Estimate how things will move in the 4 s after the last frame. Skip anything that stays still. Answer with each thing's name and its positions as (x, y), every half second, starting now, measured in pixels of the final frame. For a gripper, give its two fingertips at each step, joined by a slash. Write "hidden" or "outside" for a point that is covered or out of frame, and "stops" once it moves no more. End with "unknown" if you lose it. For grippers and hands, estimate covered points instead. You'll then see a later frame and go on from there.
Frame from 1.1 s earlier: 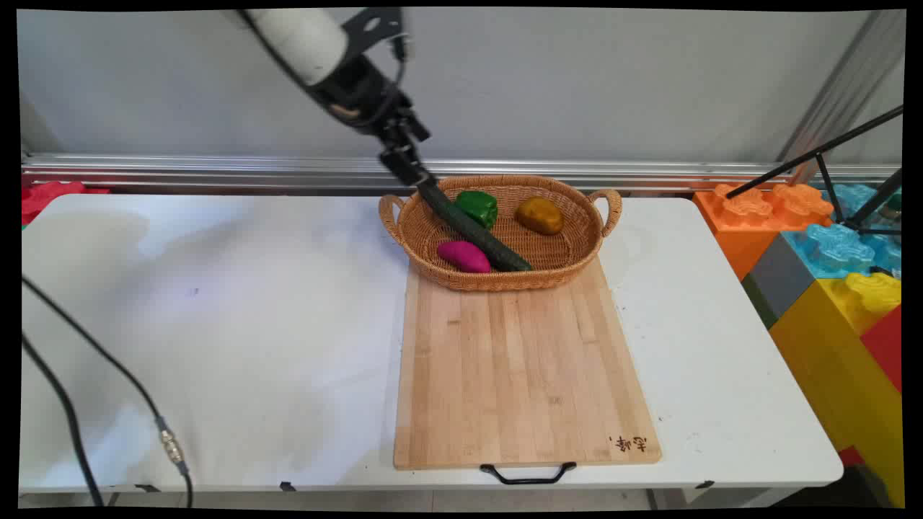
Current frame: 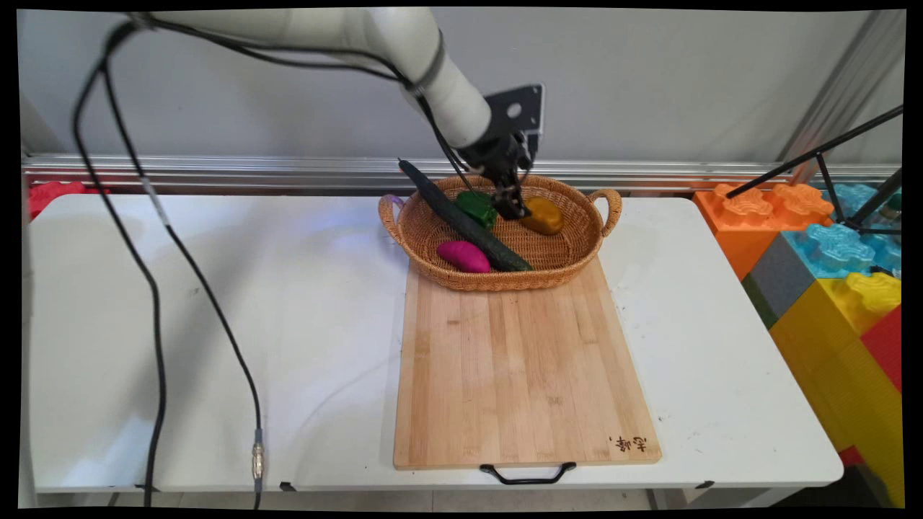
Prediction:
yellow-brown potato: (539, 215) (539, 215) (539, 215) (539, 215) (546, 231) (553, 249) (558, 270) (548, 318) (541, 353)
robot gripper: (515, 221)/(522, 205) (526, 233)/(532, 206) (532, 238)/(541, 211) (535, 235)/(542, 213) (545, 252)/(549, 229) (555, 270)/(557, 246) (562, 292)/(562, 267) (550, 340)/(552, 313) (541, 375)/(544, 346)

